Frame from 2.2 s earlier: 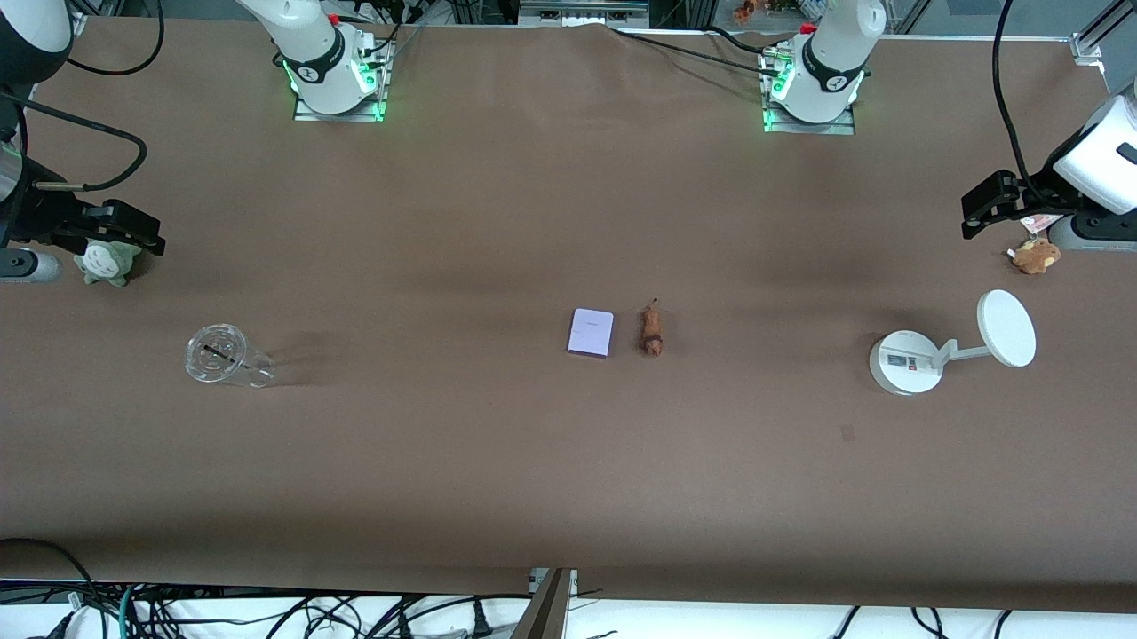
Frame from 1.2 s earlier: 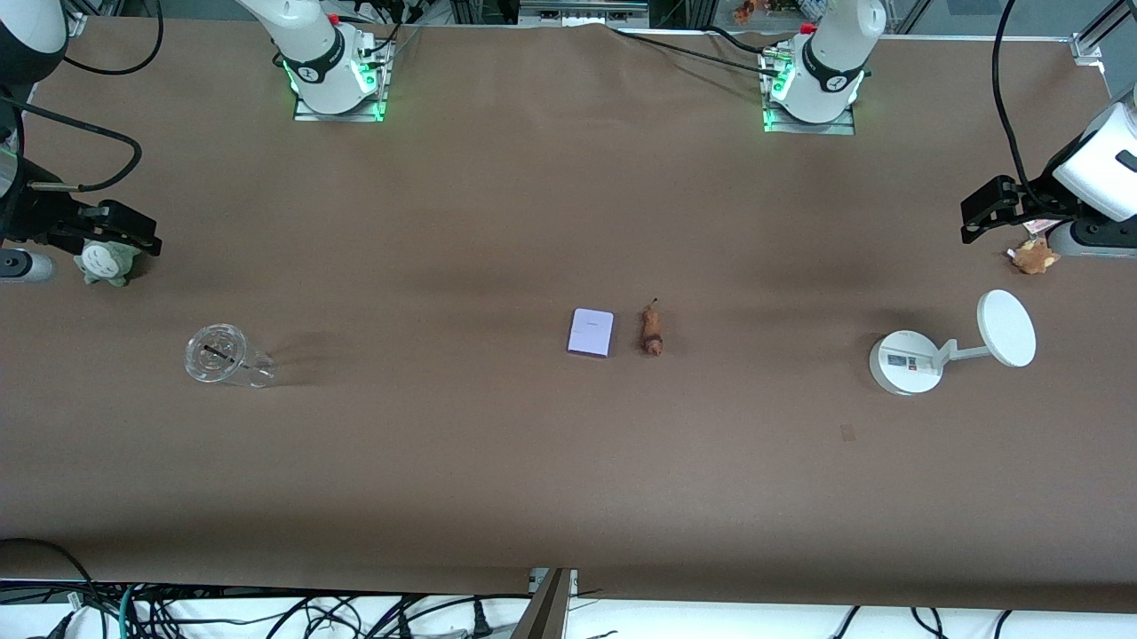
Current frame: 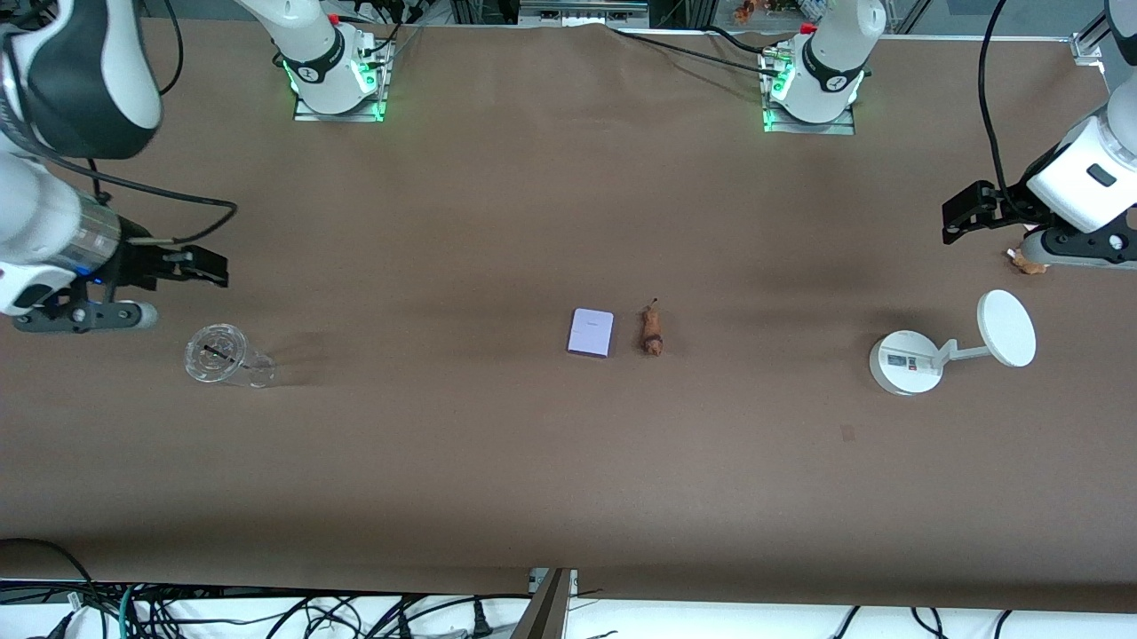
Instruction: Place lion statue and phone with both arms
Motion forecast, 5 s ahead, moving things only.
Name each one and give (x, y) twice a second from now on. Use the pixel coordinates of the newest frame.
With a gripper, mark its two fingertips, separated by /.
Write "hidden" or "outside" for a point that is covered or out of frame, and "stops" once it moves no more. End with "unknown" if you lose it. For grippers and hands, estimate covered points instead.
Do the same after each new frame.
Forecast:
brown lion statue: (652, 330) (652, 330) (652, 330) hidden hidden hidden hidden hidden (862, 364) stops
robot's left gripper: (947, 237)/(1021, 242) (890, 241)/(957, 251) (752, 302)/(807, 312) (661, 327)/(710, 337) (627, 330)/(670, 339) (646, 333)/(663, 336) (749, 348)/(769, 350) (844, 361)/(863, 363) (842, 365)/(861, 367) (833, 365)/(863, 367) (843, 361)/(895, 366)
robot's right gripper: (158, 285)/(223, 282) (241, 333)/(301, 337) (290, 361)/(344, 368) (306, 362)/(359, 369) (332, 362)/(384, 367) (365, 360)/(416, 366) (440, 347)/(489, 356) (516, 333)/(563, 340) (550, 328)/(596, 335) (563, 327)/(609, 335) (565, 331)/(611, 339)

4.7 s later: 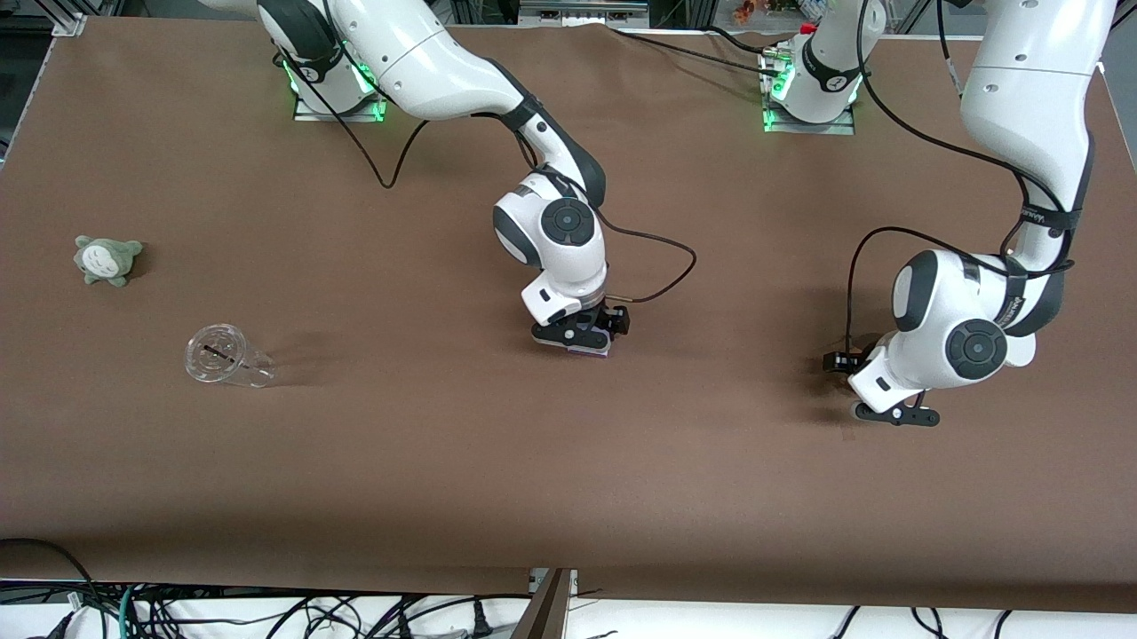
lavender folded phone: (590, 332) (590, 332) (590, 332) (590, 332) hidden (474, 387) (397, 386) (346, 376) (330, 370) stops
robot's left gripper: (832, 365)/(870, 369) (853, 359)/(908, 364) (922, 340)/(992, 345) (960, 292)/(1039, 294) (951, 267)/(1025, 269) (931, 241)/(1001, 243) (931, 232)/(1001, 235) stops
robot's right gripper: (566, 329)/(611, 337) (565, 332)/(610, 340) (569, 336)/(614, 343) (572, 340)/(610, 346) (565, 349)/(604, 354) (473, 387)/(515, 389) (360, 400)/(402, 401) (318, 386)/(359, 388) (310, 377)/(349, 380) (309, 378)/(349, 381) (264, 386)/(316, 385)

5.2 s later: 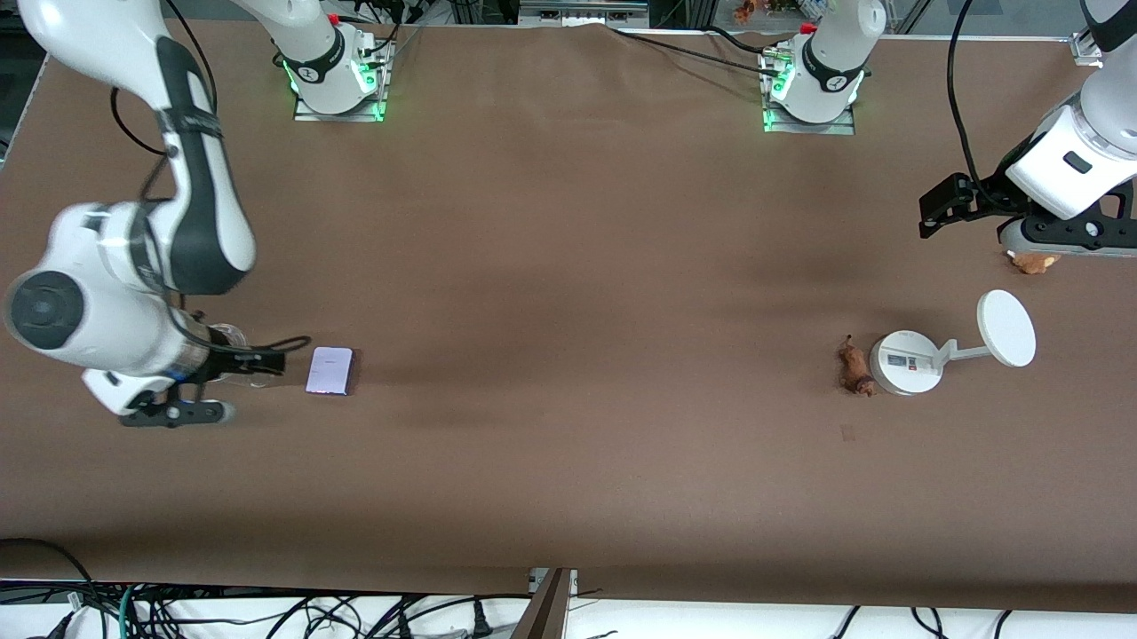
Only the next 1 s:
robot's right gripper: (221, 372)/(278, 370) (155, 321)/(219, 319) (103, 245)/(172, 244)

